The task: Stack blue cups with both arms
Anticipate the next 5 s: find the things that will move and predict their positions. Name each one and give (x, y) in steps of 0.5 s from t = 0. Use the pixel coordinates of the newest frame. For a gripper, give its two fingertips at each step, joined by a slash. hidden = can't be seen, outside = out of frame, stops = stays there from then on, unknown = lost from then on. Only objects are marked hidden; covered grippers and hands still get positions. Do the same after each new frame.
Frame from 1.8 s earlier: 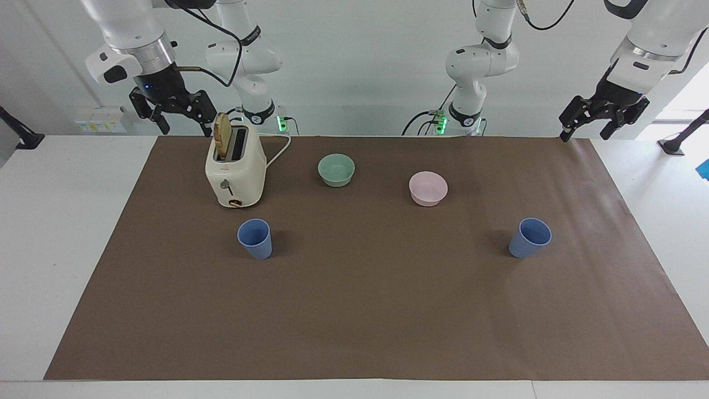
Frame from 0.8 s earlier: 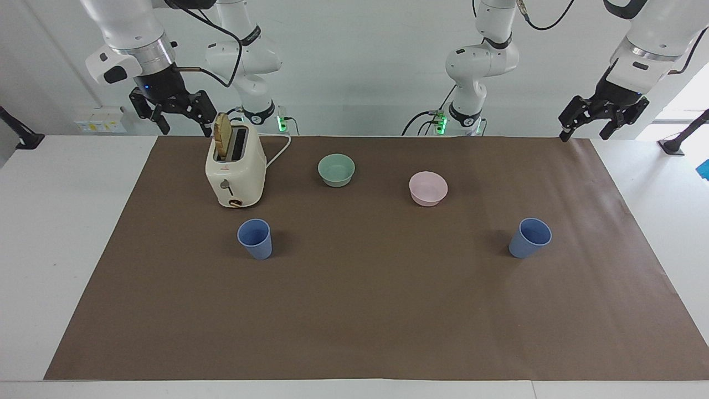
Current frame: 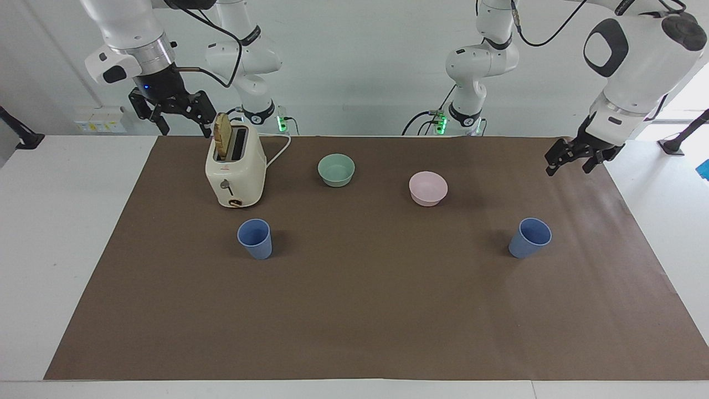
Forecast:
blue cup: (530, 237) (530, 237) (530, 237) (530, 237) (528, 236) (514, 232) (450, 224) (397, 221) (394, 231) stops
robot's left gripper: (551, 175)/(585, 172) (546, 207)/(577, 203) (540, 228)/(569, 224) (534, 232)/(561, 227) (543, 233)/(545, 233) (530, 229)/(531, 229) (451, 218)/(452, 217) (410, 218)/(411, 218) (406, 229)/(408, 228) (401, 229)/(408, 228) (395, 227)/(423, 222)

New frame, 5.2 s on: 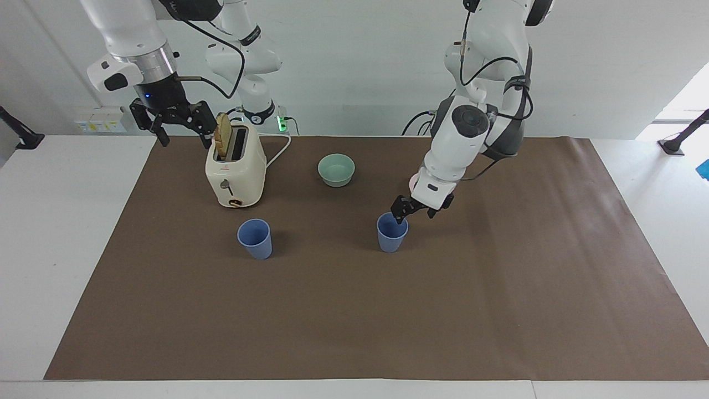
blue cup: (255, 238) (255, 238) (255, 238) (255, 238) (255, 238) (254, 235) (261, 228) (272, 204) (304, 189) (349, 188) (362, 191)
robot's left gripper: (402, 221)/(431, 216) (478, 192)/(511, 188) (544, 181)/(580, 179) (556, 165)/(594, 164) (555, 156)/(594, 155) stops
robot's right gripper: (168, 145)/(207, 147) (184, 197)/(222, 199) (213, 231)/(248, 230) (220, 234)/(253, 231) (221, 234)/(250, 231) (236, 235)/(240, 234) (247, 229)/(249, 229) (255, 203)/(257, 203) (288, 183)/(290, 183) (335, 182)/(337, 182) (357, 188)/(359, 187)

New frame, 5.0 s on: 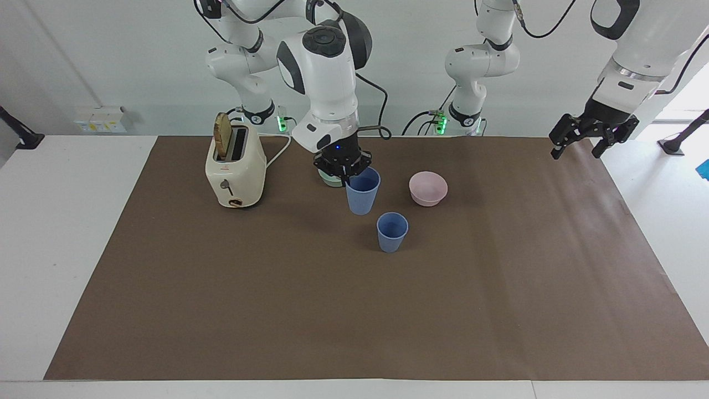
blue cup: (362, 191) (399, 211) (397, 213) (397, 213) (397, 214) (397, 216) (396, 219) (395, 219) (394, 222) stops
robot's right gripper: (358, 188)/(360, 188) (382, 205)/(384, 206) (380, 206)/(382, 206) (380, 206)/(382, 207) (380, 207)/(382, 207) (381, 211)/(383, 211) (380, 214)/(382, 214) (379, 214)/(382, 214) (364, 211)/(394, 212) (303, 206)/(341, 208) (233, 165)/(274, 170)

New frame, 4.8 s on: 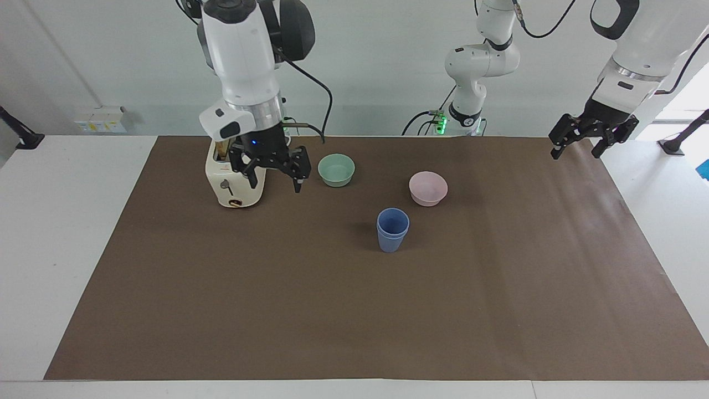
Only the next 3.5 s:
robot's right gripper: (256, 185)/(296, 189) (211, 146)/(252, 153) (168, 120)/(209, 127) (161, 119)/(202, 123) stops

